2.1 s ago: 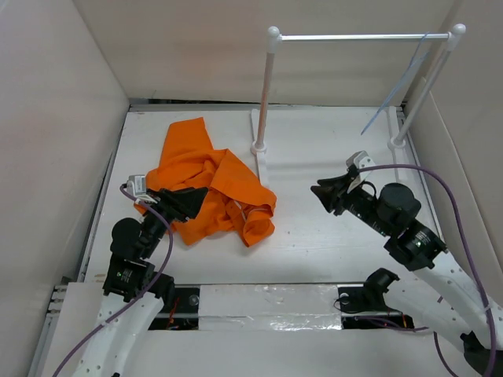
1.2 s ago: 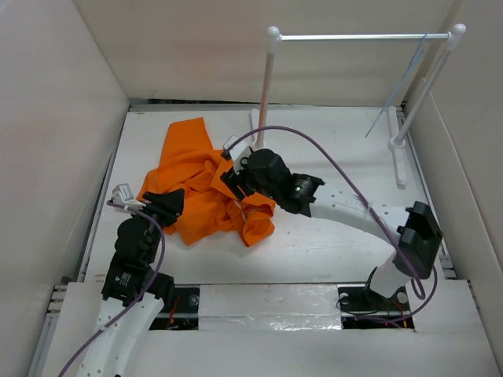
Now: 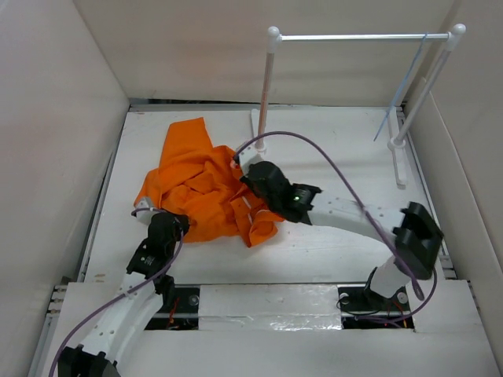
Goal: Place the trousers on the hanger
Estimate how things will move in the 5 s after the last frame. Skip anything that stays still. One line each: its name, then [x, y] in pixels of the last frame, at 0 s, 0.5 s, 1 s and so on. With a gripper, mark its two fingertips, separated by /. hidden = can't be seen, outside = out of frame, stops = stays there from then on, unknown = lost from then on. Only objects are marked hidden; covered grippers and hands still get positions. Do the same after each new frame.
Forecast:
orange trousers: [209, 188] [252, 194] [270, 201] [270, 202] [270, 202] [271, 202] [268, 205] [264, 209] stops
robot's left gripper: [183, 218]/[185, 216] [194, 204]/[195, 203] [216, 217]/[222, 215] [189, 205]/[201, 197] [177, 222]/[187, 208] [171, 186]/[172, 185] [185, 142]/[188, 140] [196, 175]/[209, 167] [165, 226]/[177, 207] [166, 219]/[167, 215] [146, 163]/[147, 161]
robot's right gripper: [255, 173]/[255, 173] [351, 162]/[351, 162] [364, 154]/[387, 161] [273, 213]/[280, 207] [235, 253]/[245, 238] [265, 253]/[265, 253] [278, 266]/[278, 266] [278, 266]/[289, 254] [247, 239]/[249, 236] [214, 220]/[227, 204] [222, 228]/[222, 228]

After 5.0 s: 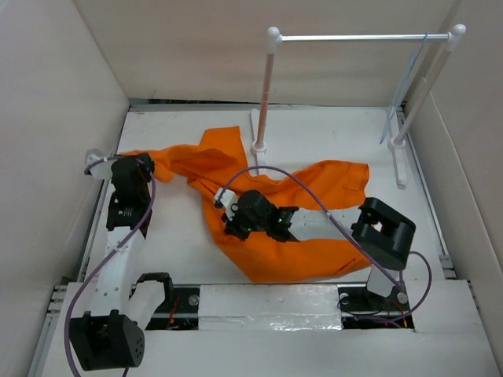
orange trousers: [264, 209] [256, 214] [256, 220] [254, 221] [253, 221] [253, 221] [255, 222] [262, 223] [261, 229] stops
robot's left gripper: [144, 157]/[145, 154] [111, 121]/[112, 119] [112, 154]/[116, 148] [175, 141]/[184, 132] [178, 201]/[191, 188] [158, 222]/[167, 203] [170, 202]/[171, 200] [168, 164]/[169, 162] [165, 160]/[166, 158] [194, 174]/[202, 167] [187, 182]/[195, 175]
robot's right gripper: [224, 231]/[224, 231] [238, 271]/[238, 270] [282, 210]/[282, 210] [340, 181]/[361, 185] [284, 202]/[284, 202] [210, 255]/[219, 235] [206, 242]/[206, 242] [226, 241]/[226, 241] [236, 286]/[235, 277] [301, 184]/[301, 184] [334, 181]/[356, 185]

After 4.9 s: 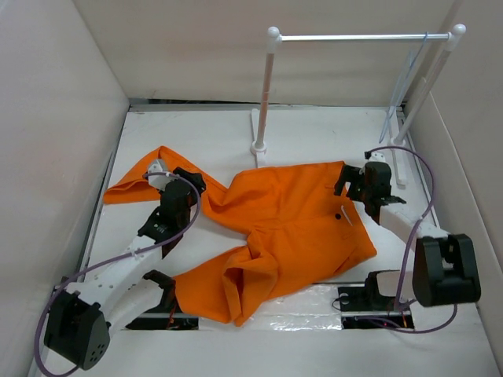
orange trousers: [259, 229] [259, 229] [267, 228] [275, 225] [275, 225] [275, 225] [275, 225] [274, 225] stops
robot's left gripper: [191, 181]/[199, 174] [185, 190]/[194, 183] [186, 192]/[198, 183] [182, 195]/[196, 183] [161, 192]/[163, 188] [149, 188]/[154, 174] [147, 189]/[152, 177] [140, 154]/[141, 151] [140, 162]/[148, 147] [164, 162]/[167, 158] [131, 156]/[138, 151]
robot's right gripper: [335, 185]/[357, 190] [329, 172]/[338, 174] [365, 177]/[365, 177] [399, 154]/[417, 169] [346, 189]/[346, 189] [294, 211]/[296, 210] [289, 213]/[291, 211] [287, 215]/[289, 213] [280, 217]/[280, 217] [223, 253]/[226, 242] [192, 295]/[195, 277]

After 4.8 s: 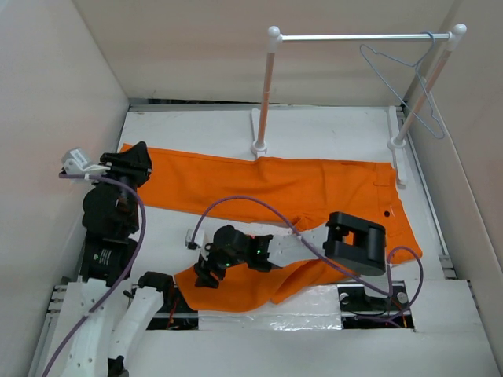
orange trousers: [272, 223] [272, 221] [272, 219] [272, 215] [272, 213] [273, 212] [273, 211] [272, 212] [263, 214] [255, 217] [253, 218]
robot's left gripper: [139, 147]/[144, 142] [132, 162]/[140, 156] [137, 167]/[146, 162] [141, 168]/[150, 163] [151, 182]/[159, 176] [182, 213]/[189, 206] [200, 222]/[209, 214] [210, 216]/[212, 215] [163, 181]/[164, 180] [90, 195]/[92, 193] [105, 191]/[107, 189]
robot's right gripper: [195, 284]/[198, 269] [185, 303]/[188, 285] [183, 286]/[183, 286] [191, 220]/[191, 220] [184, 175]/[184, 175] [244, 188]/[245, 188] [247, 186]/[250, 185] [247, 187]/[250, 186] [249, 187]/[264, 177] [318, 207]/[319, 207] [272, 216]/[273, 215]

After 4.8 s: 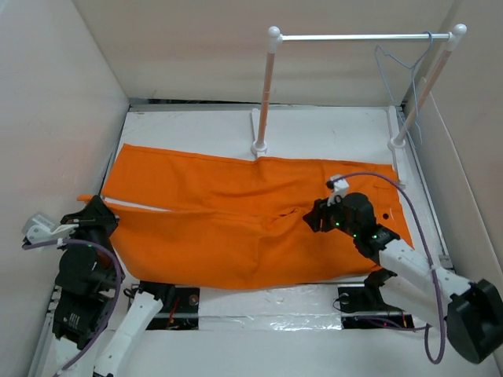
orange trousers: [251, 218] [255, 216] [258, 215] [258, 215] [259, 214] [261, 209] [266, 206] stops
robot's left gripper: [95, 196]/[96, 194] [121, 181]/[123, 179] [116, 182]/[118, 180] [148, 154]/[156, 147] [134, 139]/[143, 131] [148, 149]/[156, 142] [164, 165]/[170, 160] [158, 218]/[165, 205] [158, 218]/[162, 205] [159, 208]/[161, 203] [157, 197]/[157, 196]
robot's right gripper: [302, 217]/[311, 213] [217, 226]/[224, 211] [201, 217]/[210, 201] [195, 230]/[197, 226] [186, 272]/[191, 255] [198, 225]/[198, 225] [227, 197]/[227, 197] [231, 188]/[231, 188] [232, 190]/[232, 190] [234, 194]/[234, 194] [235, 196]/[235, 196]

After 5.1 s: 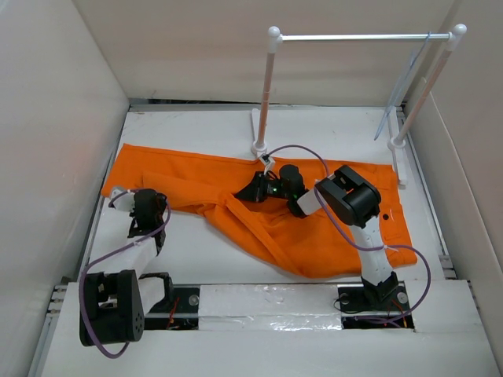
orange trousers: [266, 206] [266, 206] [265, 206] [261, 207] [257, 209] [255, 210] [250, 208] [241, 200] [241, 200] [249, 202] [260, 207]
robot's left gripper: [156, 195]/[157, 194] [156, 209]/[159, 198] [159, 201]/[160, 198] [155, 191]/[155, 189] [120, 171]/[120, 170] [112, 187]/[114, 186] [111, 199]/[113, 199] [123, 198]/[125, 197] [136, 194]/[137, 194] stops
robot's right gripper: [235, 196]/[235, 196] [235, 189]/[236, 189] [236, 191]/[237, 190] [239, 195]/[241, 194] [286, 190]/[286, 190] [346, 197]/[348, 198] [327, 202]/[328, 203] [312, 177]/[314, 177] [376, 210]/[386, 218] [377, 219]/[378, 219] [428, 200]/[428, 200]

